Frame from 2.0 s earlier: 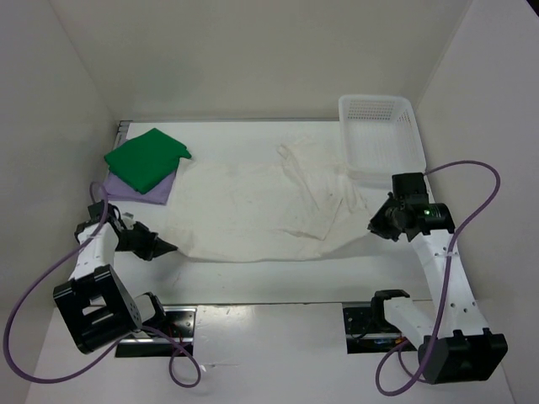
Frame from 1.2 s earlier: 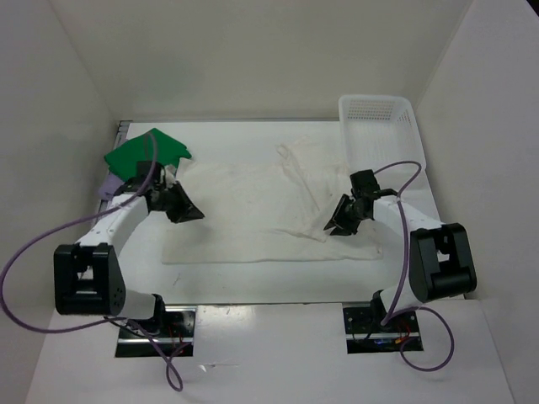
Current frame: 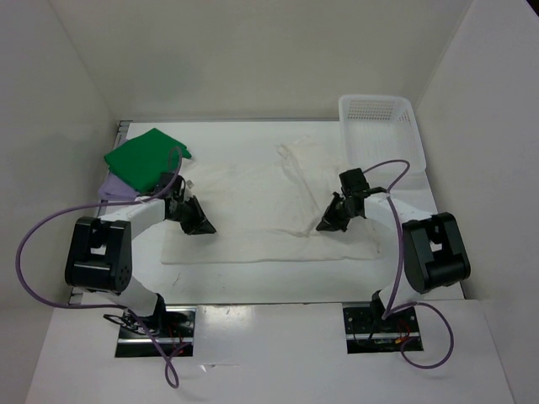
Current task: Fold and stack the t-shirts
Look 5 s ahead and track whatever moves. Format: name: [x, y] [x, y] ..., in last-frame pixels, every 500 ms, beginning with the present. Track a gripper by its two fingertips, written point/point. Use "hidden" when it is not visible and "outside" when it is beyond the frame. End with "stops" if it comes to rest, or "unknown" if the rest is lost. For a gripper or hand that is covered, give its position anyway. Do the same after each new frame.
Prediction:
white t-shirt: [269, 209] [269, 212] [268, 217] [267, 221] stops
white plastic basket: [382, 137] [382, 137] [382, 137] [382, 137] [387, 137] [396, 137] stops
robot's left gripper: [215, 231]/[215, 231] [215, 229]/[216, 228] [230, 231]/[232, 230] [225, 256]/[225, 256] [214, 201]/[220, 196] [190, 173]/[195, 167] [170, 171]/[177, 164] [174, 169]/[182, 164] [172, 170]/[180, 166] [177, 170]/[180, 169] [179, 170]/[179, 170]
robot's right gripper: [317, 228]/[317, 228] [282, 184]/[290, 189] [303, 226]/[303, 226] [306, 252]/[306, 252] [300, 211]/[300, 211] [343, 162]/[343, 163] [320, 154]/[327, 159] [308, 145]/[317, 149] [301, 142]/[312, 146] [303, 146]/[314, 149] [304, 146]/[314, 149]

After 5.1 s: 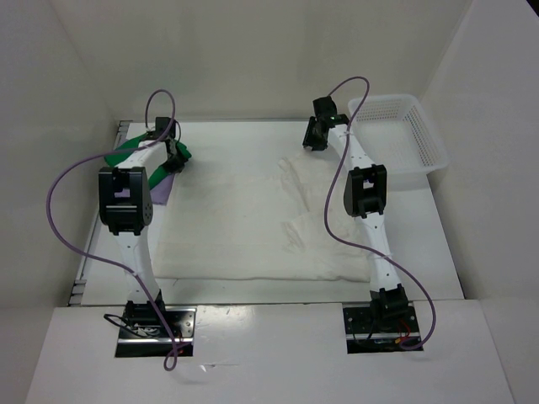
white t-shirt: [266, 223] [266, 223] [266, 225] [265, 236] [266, 242] [266, 242] [266, 242] [266, 242] [266, 242] [266, 242] [258, 234]
robot's left gripper: [179, 170]/[179, 170] [178, 161]/[178, 161] [172, 173]/[172, 173] [162, 203]/[162, 203] [156, 222]/[158, 219] [184, 210]/[189, 204] [199, 223]/[205, 218] [198, 222]/[204, 217] [199, 220]/[205, 215] [212, 203]/[218, 199] [194, 225]/[199, 219]
robot's right gripper: [305, 148]/[312, 150] [311, 146]/[311, 146] [341, 156]/[341, 156] [355, 206]/[355, 206] [357, 233]/[357, 233] [335, 216]/[335, 216] [308, 212]/[320, 215] [311, 219]/[311, 219] [293, 251]/[297, 252] [312, 219]/[312, 219] [314, 222]/[314, 222]

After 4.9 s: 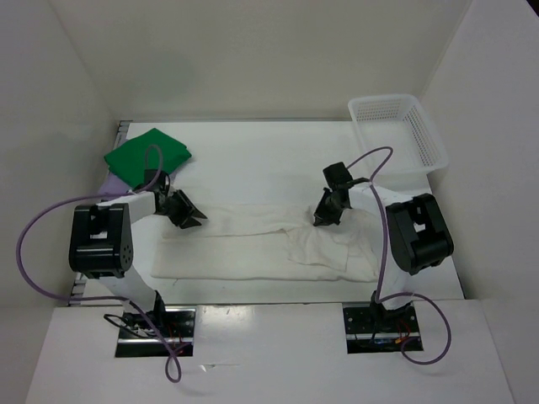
white t-shirt: [266, 242] [236, 213] [238, 196] [238, 194] [238, 194] [241, 196] [269, 210] [269, 210] [269, 210] [270, 204] [276, 181]
robot's left gripper: [201, 223]/[206, 217] [183, 222]/[188, 214] [196, 229]/[203, 221] [197, 201]/[199, 199] [193, 199]/[199, 193] [192, 201]/[198, 195] [219, 235]/[229, 231] [199, 258]/[211, 251] [201, 276]/[210, 272] [209, 267]/[209, 267] [235, 182]/[235, 182]
robot's right gripper: [316, 224]/[316, 224] [281, 169]/[281, 169] [256, 120]/[262, 123] [267, 141]/[270, 142] [244, 247]/[255, 250] [237, 243]/[237, 243] [300, 249]/[309, 255] [287, 286]/[298, 292] [275, 296]/[284, 300] [280, 289]/[280, 289] [305, 205]/[305, 205]

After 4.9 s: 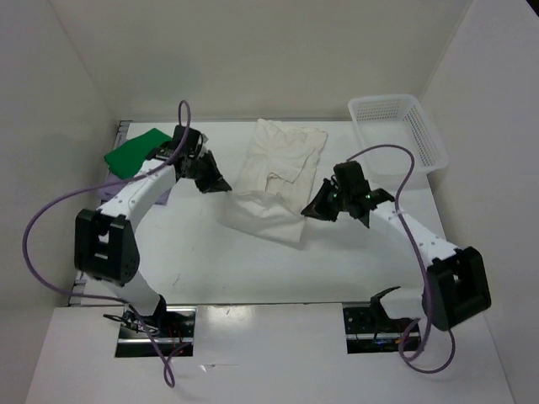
white t-shirt: [276, 182] [277, 177] [277, 176] [276, 175] [272, 183] [270, 186] [269, 186] [269, 186] [269, 187] [260, 202] [262, 199]
robot's left gripper: [230, 190]/[230, 190] [245, 169]/[245, 169] [231, 175]/[237, 169] [241, 191]/[246, 187] [233, 225]/[240, 219] [216, 223]/[226, 214] [220, 232]/[228, 225] [222, 230]/[226, 227] [223, 230]/[223, 230] [216, 248]/[216, 248] [219, 193]/[219, 193]
robot's right gripper: [302, 214]/[302, 214] [314, 196]/[314, 196] [309, 183]/[316, 187] [288, 189]/[288, 189] [273, 183]/[273, 183] [279, 179]/[284, 181] [305, 231]/[305, 231] [302, 231]/[309, 235] [297, 241]/[301, 243] [294, 255]/[294, 255] [303, 198]/[303, 198]

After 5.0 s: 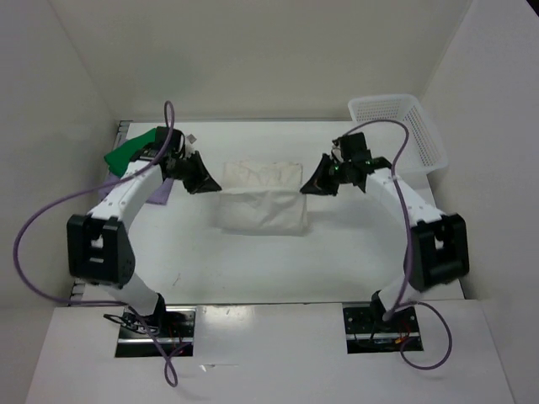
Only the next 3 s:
white t-shirt: [262, 199] [262, 182] [263, 180] [266, 178] [265, 167] [194, 159] [162, 155]
robot's left gripper: [220, 189]/[220, 189] [223, 154]/[223, 153] [205, 172]/[217, 159] [229, 184]/[234, 180] [248, 139]/[248, 139] [124, 190]/[130, 166] [163, 177]/[178, 159]
robot's right gripper: [302, 192]/[302, 192] [296, 157]/[296, 157] [295, 154]/[296, 154] [289, 176]/[298, 181] [295, 179]/[305, 184] [290, 193]/[301, 199] [280, 208]/[298, 216]

